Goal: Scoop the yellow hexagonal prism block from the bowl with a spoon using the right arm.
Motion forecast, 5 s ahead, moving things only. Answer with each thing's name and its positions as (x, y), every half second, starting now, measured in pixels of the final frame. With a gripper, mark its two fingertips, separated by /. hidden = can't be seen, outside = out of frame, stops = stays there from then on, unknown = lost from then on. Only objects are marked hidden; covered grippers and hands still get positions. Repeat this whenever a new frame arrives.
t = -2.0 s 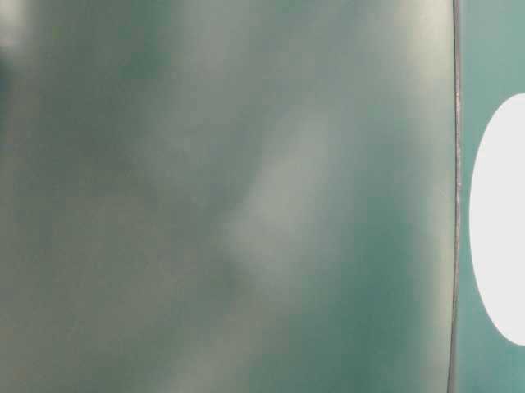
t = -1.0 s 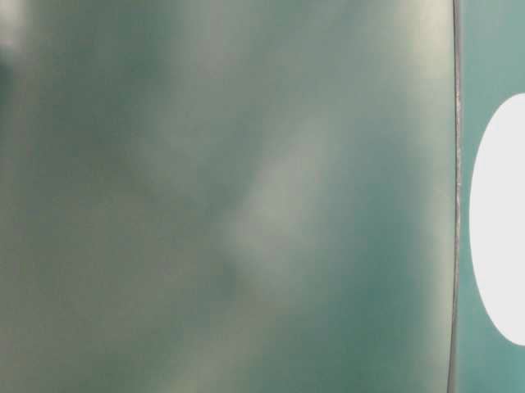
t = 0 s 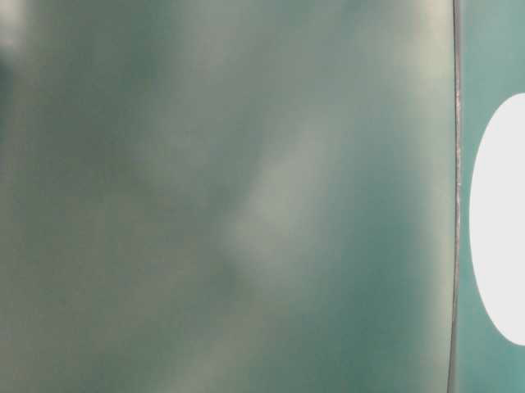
red plastic spoon: hidden hidden hidden hidden hidden hidden hidden hidden (460, 66) (470, 101) (480, 127)
robot's right gripper: outside outside outside outside outside outside outside outside outside/(391, 9) (400, 54)/(401, 62) (416, 87)/(413, 91)

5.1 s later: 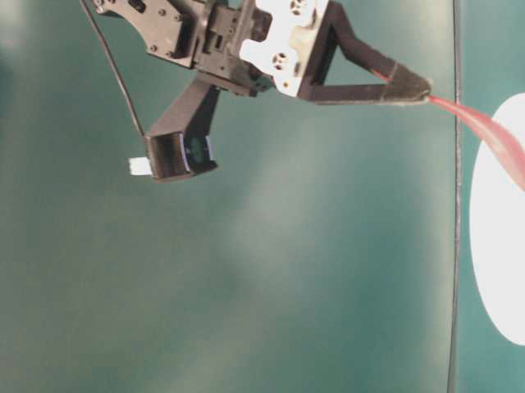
red plastic spoon: (482, 128) (506, 116) (512, 128) (511, 159) (510, 186) (509, 206) (506, 218) (505, 226) (506, 227) (508, 224) (510, 217)
robot's right gripper: (422, 86)/(418, 89) (466, 83)/(458, 86) (490, 102)/(479, 104) (477, 152)/(466, 149) (468, 172)/(458, 167) (460, 185)/(451, 179) (456, 192)/(446, 185) (450, 200)/(442, 192) (456, 200)/(446, 192) (463, 200)/(452, 192) (470, 197)/(458, 189)

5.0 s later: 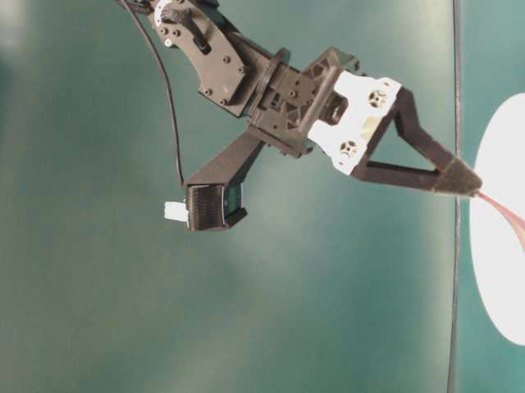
red plastic spoon: (510, 218) (513, 207) (515, 201) (515, 200) (513, 199) (489, 202) (450, 206) (410, 193) (405, 194) (395, 195) (386, 196)
yellow hexagonal prism block: hidden hidden hidden hidden (523, 260) (496, 257) (451, 252) (404, 235) (398, 235) (388, 236) (378, 237)
robot's right gripper: (470, 198)/(458, 189) (481, 191)/(468, 183) (488, 186)/(474, 179) (488, 187)/(474, 180) (475, 172)/(463, 166) (467, 154)/(455, 150) (419, 146)/(411, 144) (376, 123)/(372, 125) (373, 124)/(369, 126) (355, 123)/(353, 125) (355, 123)/(353, 125)

